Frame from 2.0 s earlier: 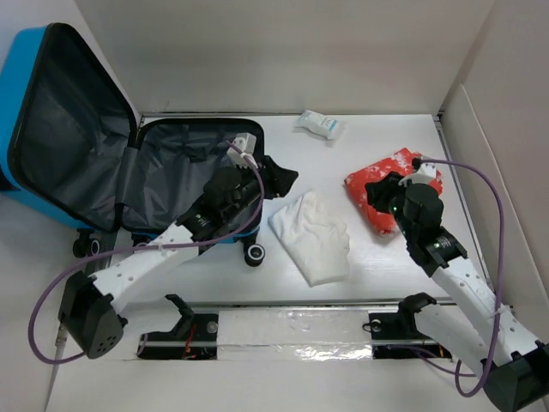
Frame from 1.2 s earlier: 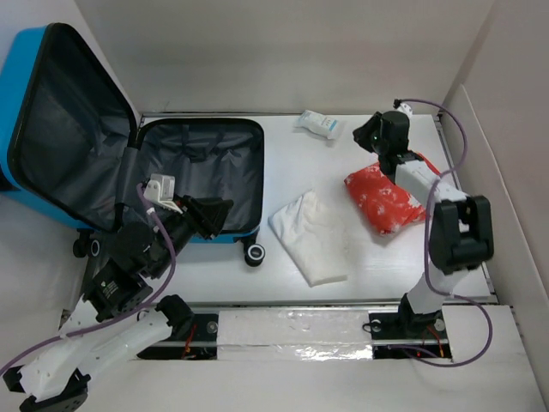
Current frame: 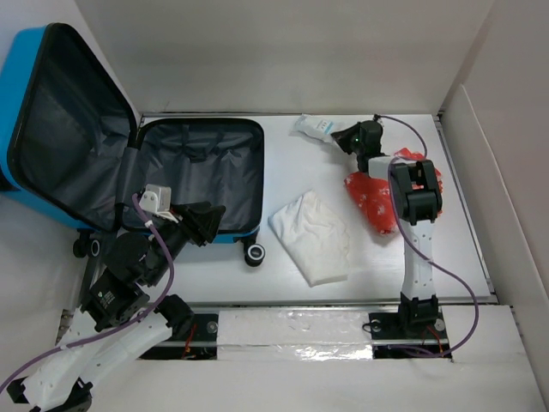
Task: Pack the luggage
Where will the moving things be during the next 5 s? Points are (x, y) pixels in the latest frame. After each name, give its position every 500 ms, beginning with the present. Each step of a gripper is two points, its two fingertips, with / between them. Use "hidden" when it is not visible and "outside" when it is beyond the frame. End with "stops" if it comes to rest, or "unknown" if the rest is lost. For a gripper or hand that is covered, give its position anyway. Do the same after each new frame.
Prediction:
small white and blue packet: (317, 129) (314, 80) (234, 136) (214, 186) (206, 206) stops
red and white folded garment: (394, 191) (394, 191) (394, 191) (394, 191) (394, 191) (394, 191) (397, 189) (396, 179) (355, 146) (269, 119) (210, 150)
robot's left gripper: (212, 201)/(225, 205) (210, 201)/(223, 204) (201, 200)/(215, 202) (225, 199)/(233, 200) (341, 217)/(355, 220) (355, 217)/(381, 210) (366, 209)/(387, 198) (375, 197)/(378, 196) (342, 131)/(345, 130) (253, 83)/(256, 82) (187, 155)/(189, 153)
robot's right gripper: (334, 133)/(334, 133) (309, 82)/(309, 82) (228, 125)/(233, 123) (296, 142)/(296, 142) (394, 157)/(415, 153) (400, 182)/(426, 178) (394, 190)/(419, 183) (396, 193)/(420, 185) (392, 194)/(415, 187) (388, 194)/(411, 188) (385, 197)/(408, 190)

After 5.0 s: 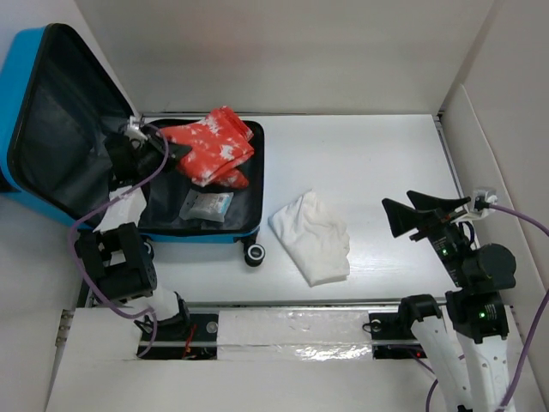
red and white folded garment: (211, 148) (196, 181) (197, 184) stops
white folded cloth: (312, 238) (312, 238) (312, 238) (315, 235) (333, 215) (344, 205) (345, 205) (352, 202) (316, 154) (218, 138) (207, 150)
robot's left gripper: (189, 148)/(190, 146) (159, 200)/(167, 186) (162, 191)/(171, 180) (203, 150)/(207, 148) (293, 181)/(297, 181) (304, 199)/(328, 199) (310, 215)/(328, 212) (332, 202)/(335, 202) (321, 137)/(324, 137) (202, 134)/(205, 133) (172, 189)/(187, 174)
robot's right gripper: (385, 196)/(408, 190) (371, 207)/(373, 206) (342, 212)/(360, 217) (327, 218)/(341, 222) (340, 199)/(341, 200) (359, 181)/(376, 195) (388, 160)/(407, 170) (376, 177)/(397, 181) (372, 182)/(394, 185) (370, 184)/(392, 187) (363, 189)/(384, 190)

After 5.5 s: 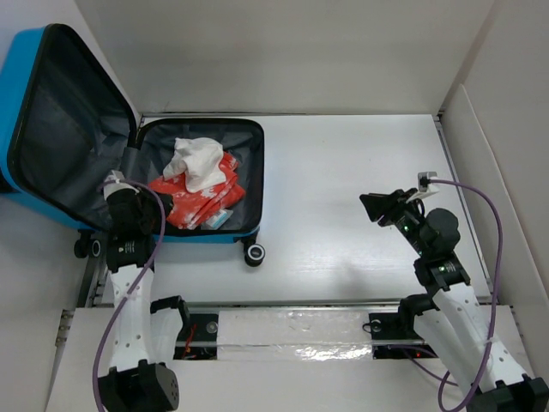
blue suitcase with fish print: (127, 148) (127, 148) (127, 148) (127, 148) (128, 147) (154, 147) (184, 148) (193, 148) (220, 158) stops
small white and blue packet: (208, 215) (208, 215) (208, 215) (208, 215) (208, 215) (220, 209) (233, 203) (233, 203) hidden hidden hidden
red and white folded garment: (195, 188) (195, 188) (195, 188) (195, 188) (195, 188) (205, 183) (215, 179) (215, 179) hidden (215, 182) (217, 182)
white folded cloth: (196, 163) (196, 163) (196, 163) (196, 163) (196, 163) (206, 158) (216, 154) (216, 154) hidden hidden hidden
robot's left gripper: (166, 201)/(170, 196) (188, 214)/(193, 210) (94, 184)/(97, 178) (81, 232)/(92, 207) (74, 218)/(76, 213) (115, 200)/(119, 196) (174, 186)/(176, 185) (228, 198)/(230, 198) (280, 206)/(289, 216) (184, 131)/(194, 126) (120, 188)/(125, 179)
robot's right gripper: (361, 194)/(369, 194) (360, 195)/(369, 194) (360, 196)/(360, 196) (353, 200)/(358, 199) (351, 201)/(356, 200) (343, 204)/(348, 203) (331, 203)/(342, 201) (299, 185)/(315, 185) (335, 168)/(338, 169) (339, 176)/(339, 176) (341, 186)/(341, 186)

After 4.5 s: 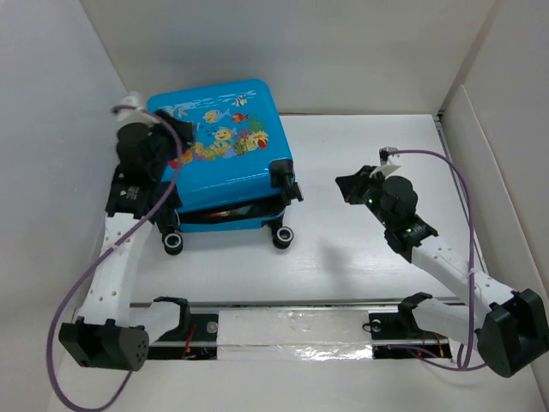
blue suitcase with fish print: (220, 158) (221, 158) (248, 156) (307, 153) (307, 153) (307, 153) (308, 157) (304, 169) (298, 171) (315, 157) (318, 154)
robot's left gripper: (184, 131)/(194, 125) (120, 188)/(125, 179) (171, 195)/(176, 189) (270, 234)/(282, 229) (195, 113)/(208, 96) (223, 145)/(235, 134) (225, 175)/(236, 164) (243, 220)/(259, 216) (265, 241)/(283, 240) (275, 189)/(293, 186) (203, 147)/(217, 134)
robot's right gripper: (339, 176)/(339, 176) (341, 186)/(341, 186) (353, 182)/(353, 182) (371, 179)/(390, 183) (392, 172)/(394, 173) (389, 171)/(391, 172) (374, 161)/(376, 162) (362, 130)/(365, 131) (330, 111)/(350, 112) (381, 108)/(398, 112) (398, 185)/(398, 185)

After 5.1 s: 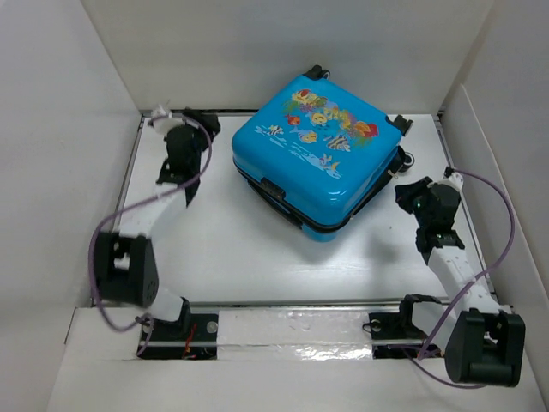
blue suitcase with fish print: (318, 154) (318, 154) (316, 163) (311, 167) (300, 158) (292, 149) (290, 146) (285, 157) stops
robot's left gripper: (202, 130)/(215, 116) (245, 141)/(256, 131) (248, 167)/(259, 158) (243, 180)/(254, 170) (235, 131)/(247, 119) (226, 141)/(236, 127) (222, 135)/(235, 122) (177, 126)/(191, 114) (181, 171)/(185, 164) (206, 194)/(207, 193) (207, 181)/(208, 180)
robot's right gripper: (398, 186)/(398, 186) (388, 185)/(388, 185) (381, 185)/(381, 185) (376, 180)/(376, 180) (336, 204)/(336, 204) (339, 200)/(343, 201) (337, 199)/(342, 200) (341, 198)/(346, 199) (347, 199)/(348, 199) stops

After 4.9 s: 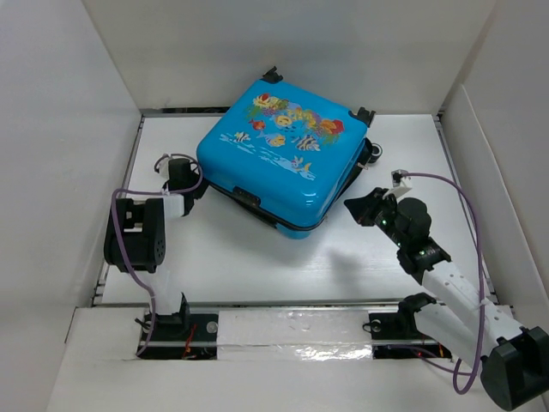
blue suitcase with fish print: (283, 157) (283, 157) (285, 153) (289, 152) (290, 154) (290, 154) (290, 154) (291, 153) (298, 152) (321, 155) (325, 153)
robot's left gripper: (208, 182)/(209, 180) (206, 180)/(207, 179) (202, 169)/(203, 168) (197, 168)/(198, 166) (186, 193)/(203, 173) (197, 183)/(198, 182) (245, 216)/(247, 215) (256, 218)/(259, 216) (266, 219)/(270, 217) (284, 221)/(288, 219) (264, 208)/(278, 203)
robot's right gripper: (345, 200)/(346, 200) (345, 200)/(346, 200) (344, 202)/(346, 202) (341, 206)/(344, 206) (342, 212)/(342, 212) (333, 221)/(334, 220) (322, 227)/(328, 225) (320, 216)/(328, 214) (317, 222)/(317, 222) (311, 240)/(311, 240) (292, 223)/(292, 223)

